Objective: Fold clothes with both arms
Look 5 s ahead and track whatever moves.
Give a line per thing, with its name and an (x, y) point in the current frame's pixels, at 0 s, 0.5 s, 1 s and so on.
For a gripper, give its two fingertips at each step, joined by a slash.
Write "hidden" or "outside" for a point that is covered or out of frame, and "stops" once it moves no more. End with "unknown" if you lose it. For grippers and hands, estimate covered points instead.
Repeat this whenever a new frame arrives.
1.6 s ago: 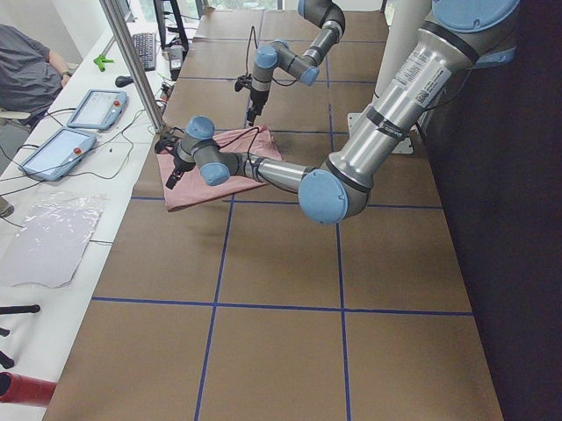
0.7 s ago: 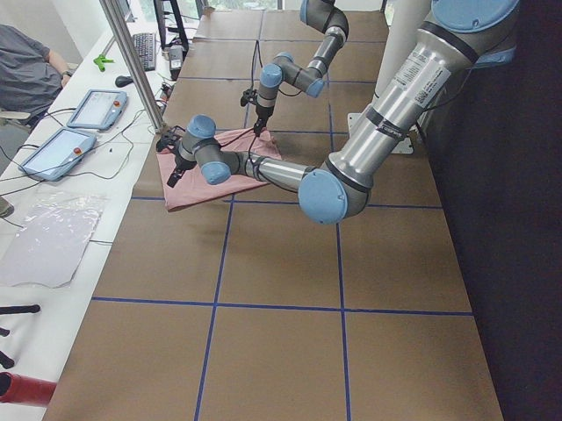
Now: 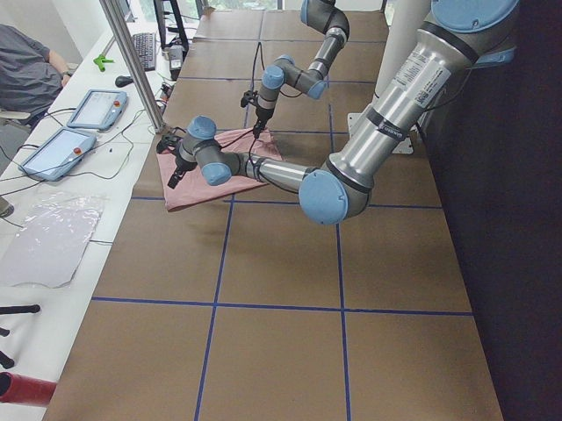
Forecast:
pink cloth: (219, 167) (219, 167) (220, 167) (220, 167) (234, 159) (249, 152) (265, 143) (274, 138) stops
robot's left gripper: (173, 187)/(185, 171) (173, 188)/(185, 172) (173, 188)/(185, 172) (173, 187)/(185, 171) (173, 186)/(185, 170) (175, 183)/(187, 167) (185, 176)/(196, 159) (241, 155)/(245, 136) (295, 157)/(295, 138) (324, 161)/(320, 149) (333, 161)/(330, 151)
robot's right gripper: (257, 138)/(262, 130) (258, 140)/(263, 132) (260, 138)/(262, 135) (260, 137)/(261, 136) (266, 125)/(267, 125) (289, 113)/(289, 113) (312, 114)/(313, 114) stops

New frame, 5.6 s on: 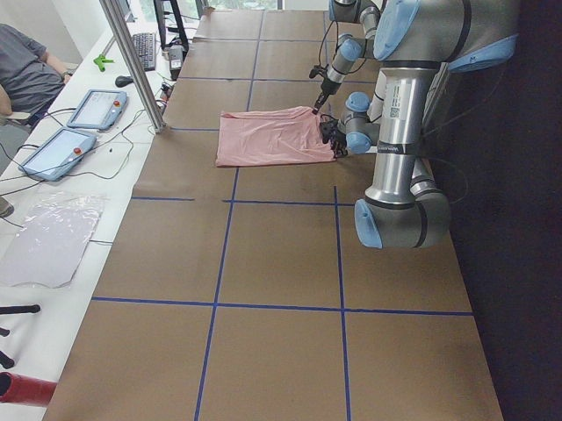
pink cloth: (274, 138) (274, 138) (274, 137) (281, 131) (287, 127) (287, 130) (285, 132) stops
robot's left gripper: (335, 158)/(333, 149) (334, 158)/(333, 151) (332, 155)/(332, 154) (334, 137)/(334, 136) (344, 105)/(343, 104) (318, 112)/(318, 111) (291, 122)/(291, 122) (251, 137)/(252, 132) (229, 144)/(234, 129) (231, 139)/(239, 124) (222, 147)/(236, 132)
robot's right gripper: (314, 114)/(314, 113) (314, 114)/(314, 113) (314, 113)/(314, 113) (318, 99)/(318, 99) (327, 82)/(327, 82) (316, 90)/(317, 90) (294, 98)/(295, 98) (259, 108)/(261, 104) (235, 102)/(240, 92) (233, 89)/(237, 79) (239, 46)/(239, 36)

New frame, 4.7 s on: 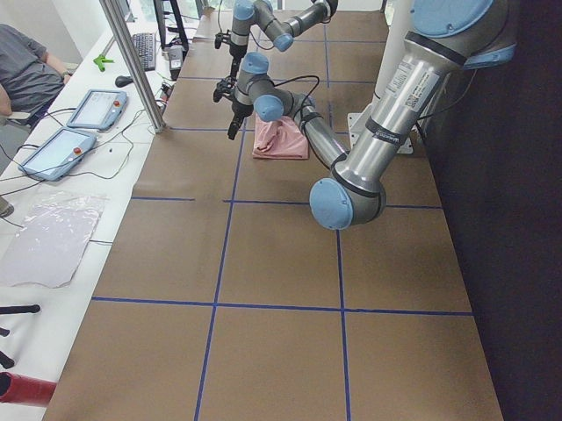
robot's left gripper: (231, 139)/(241, 124) (212, 156)/(228, 142) (194, 213)/(215, 195) (222, 287)/(235, 258) (247, 304)/(256, 272) (250, 304)/(259, 272) (246, 301)/(256, 270) stops
robot's right gripper: (235, 77)/(237, 66) (242, 31)/(241, 21) (257, 3)/outside (286, 5)/outside (294, 8)/(294, 1) (289, 5)/outside stops

